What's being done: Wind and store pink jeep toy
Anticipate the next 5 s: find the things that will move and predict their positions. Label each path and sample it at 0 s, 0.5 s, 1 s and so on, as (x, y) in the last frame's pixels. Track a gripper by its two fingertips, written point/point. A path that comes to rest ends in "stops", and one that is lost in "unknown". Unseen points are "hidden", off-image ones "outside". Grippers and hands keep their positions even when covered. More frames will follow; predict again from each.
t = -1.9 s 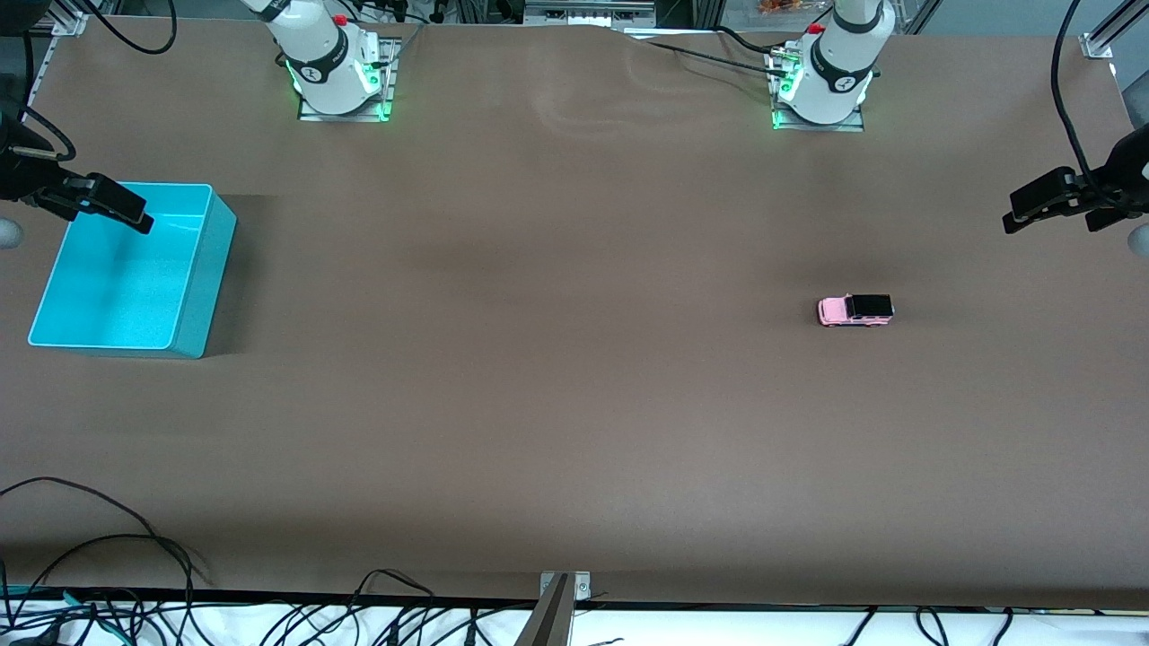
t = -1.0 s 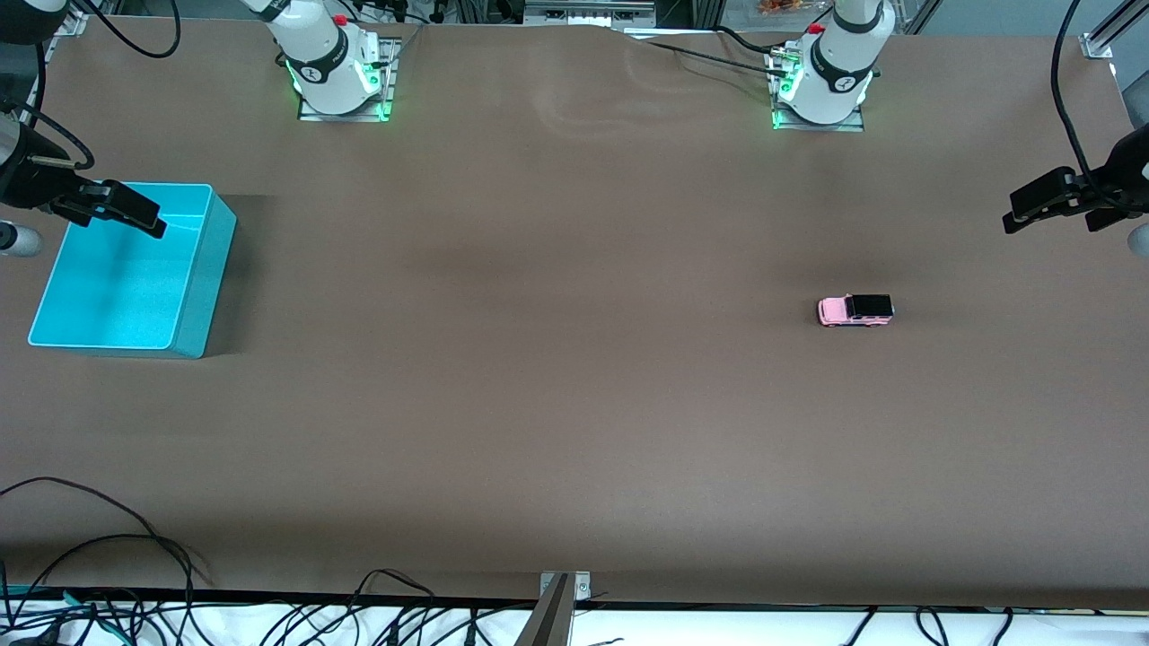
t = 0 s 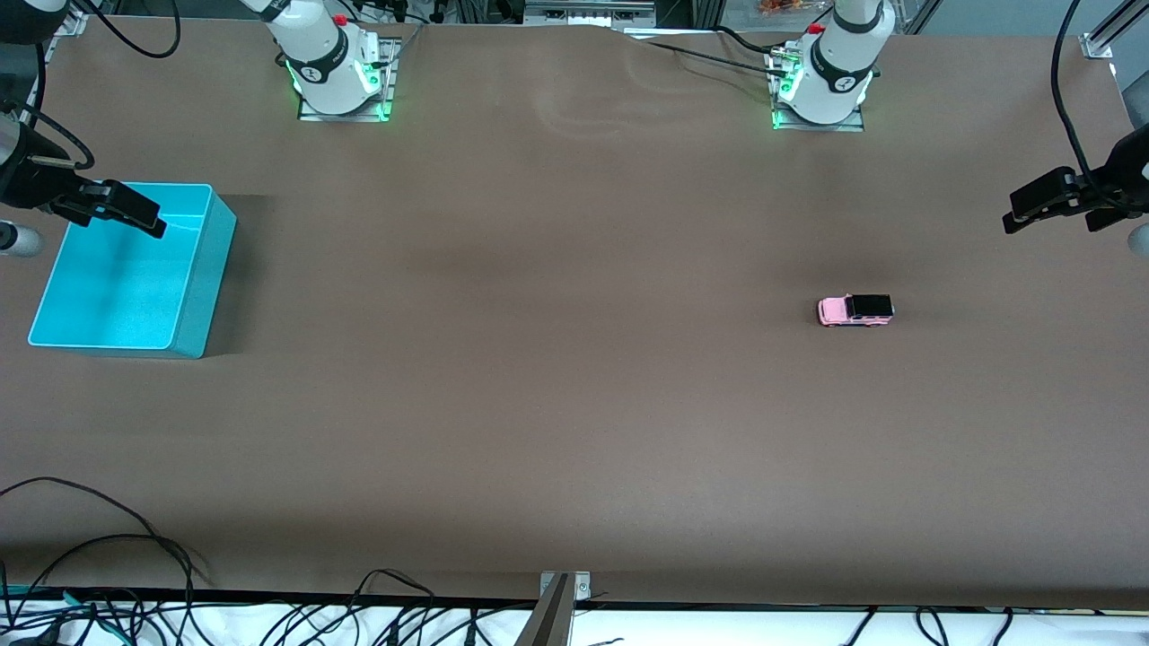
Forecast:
robot's left gripper: (1009, 224)/(1086, 223) (1009, 224)/(1086, 223) (1003, 224)/(1079, 223) (1006, 224)/(1082, 223) (1000, 229)/(1074, 228) (1002, 226)/(1076, 224) (1000, 228)/(1073, 226) (996, 230)/(1067, 227) (1012, 226)/(1081, 220) (982, 241)/(1044, 225) (948, 271)/(996, 238)

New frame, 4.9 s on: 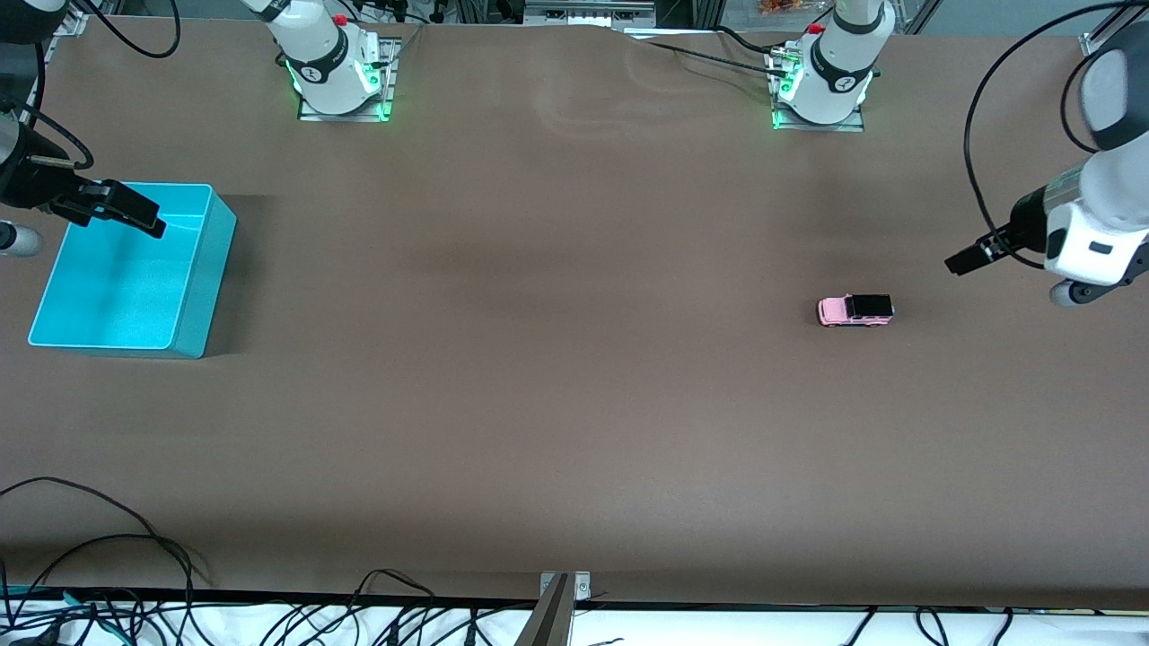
pink toy jeep with black roof: (856, 310) (856, 310) (856, 310) (856, 310) (856, 310) (855, 310) (854, 310) (855, 311) (865, 312) (884, 312) (905, 312)
robot's left gripper: (951, 264)/(1002, 236) (920, 299)/(947, 257) (900, 311)/(907, 265) (881, 324)/(878, 282) (876, 327)/(870, 286) (866, 325)/(860, 287) (859, 320)/(857, 297) (861, 321)/(858, 298) (877, 322)/(872, 299) (892, 323)/(888, 300) (914, 323)/(910, 300)

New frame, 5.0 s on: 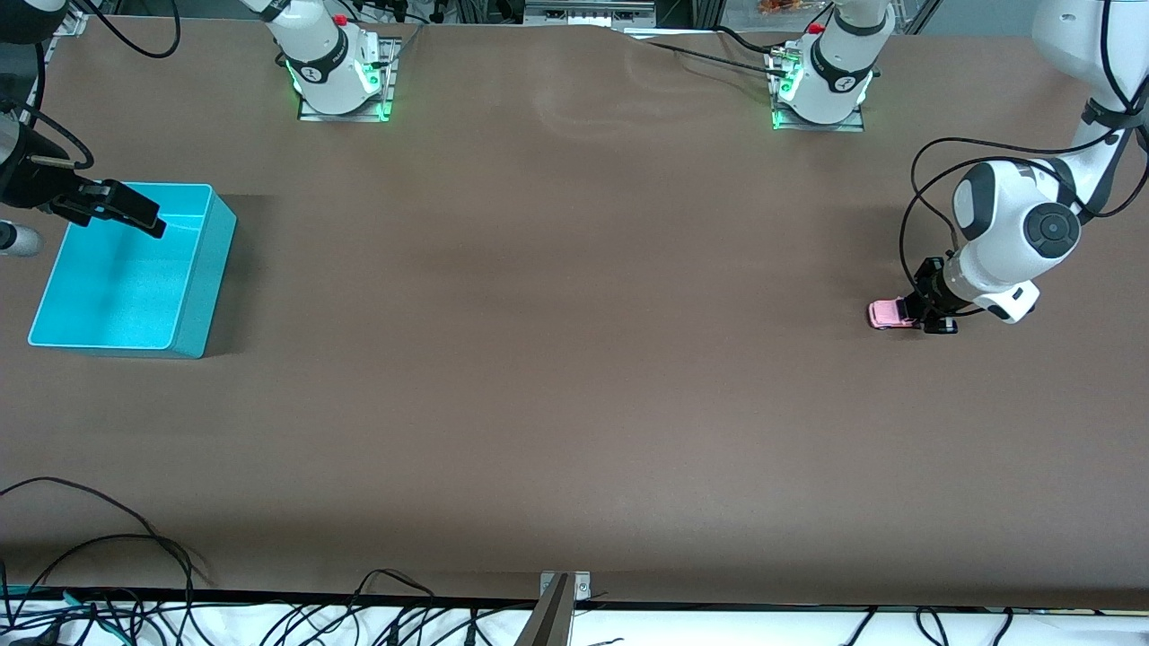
pink toy jeep with black roof: (907, 312) (933, 314) (951, 314) (972, 314) (989, 315) (979, 316) (945, 316) (839, 313) (690, 309) (502, 299) (332, 288)
robot's left gripper: (915, 323)/(911, 300) (943, 324)/(938, 301) (962, 324)/(958, 302) (983, 325)/(979, 302) (1001, 327)/(996, 304) (1007, 333)/(1001, 305) (1043, 330)/(1034, 283) (1031, 301)/(1050, 254) (1013, 273)/(1064, 239) (965, 263)/(1026, 240) (960, 252)/(1026, 236)

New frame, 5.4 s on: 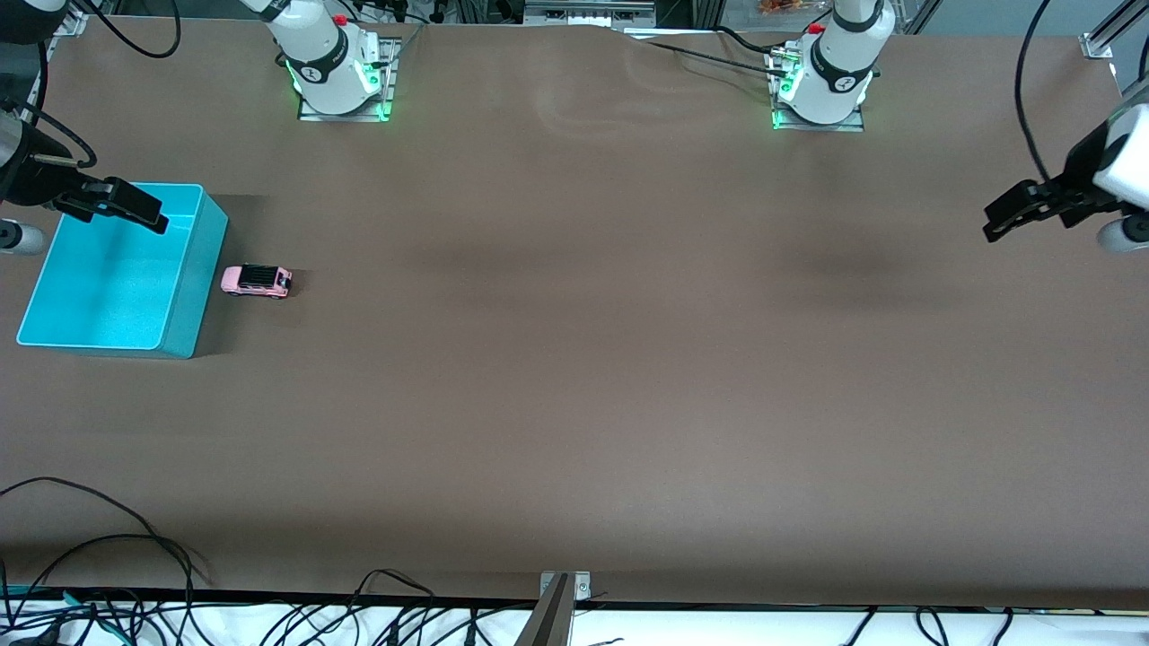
pink toy jeep with black roof: (257, 280) (257, 280) (257, 280) (257, 280) (257, 280) (257, 280) (257, 280) (257, 279) (261, 283) (269, 294) (233, 296)
robot's right gripper: (95, 214)/(162, 225) (113, 225)/(179, 235) (157, 249)/(217, 265) (183, 265)/(231, 292) (230, 259)/(262, 296) (231, 254)/(246, 297) (240, 254)/(243, 298) (252, 255)/(249, 293) (254, 268)/(251, 291) (267, 282)/(262, 306) (227, 282)/(222, 308)

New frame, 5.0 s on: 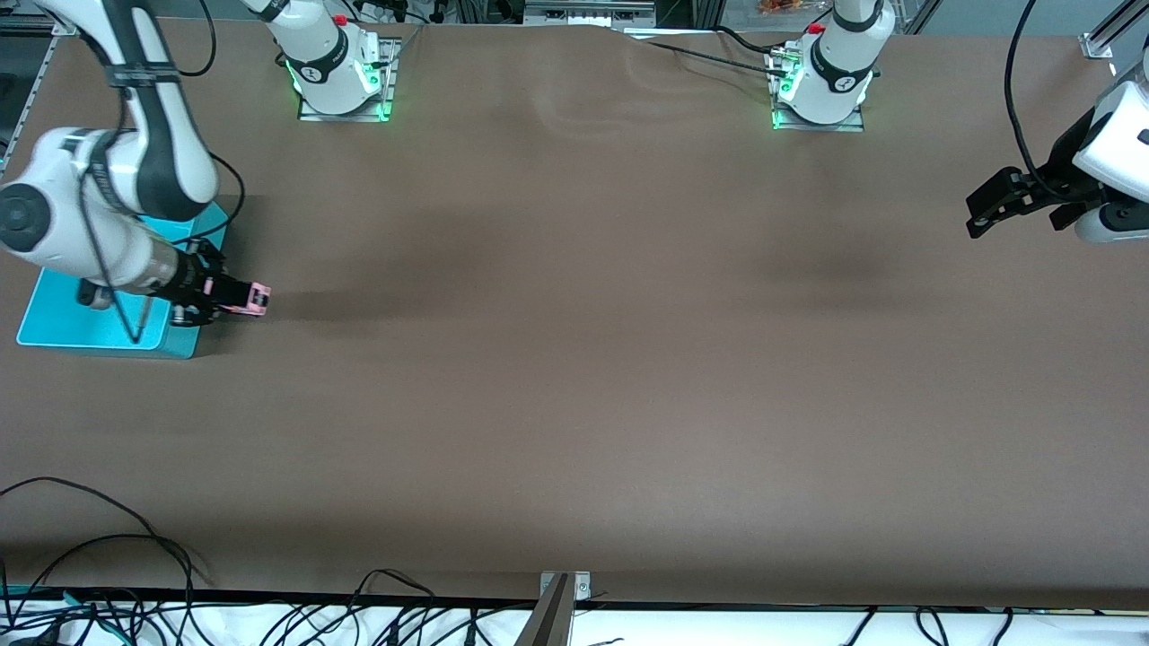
pink toy jeep with black roof: (233, 296) (151, 266) (143, 264) stops
robot's right gripper: (227, 282)/(222, 308) (143, 252)/(142, 280) (111, 235)/(110, 262) (118, 243)/(115, 268) (136, 250)/(131, 280) (102, 227)/(102, 276) (51, 207)/(71, 261) (50, 217)/(90, 261) (124, 216)/(176, 245) (134, 218)/(195, 231) unknown

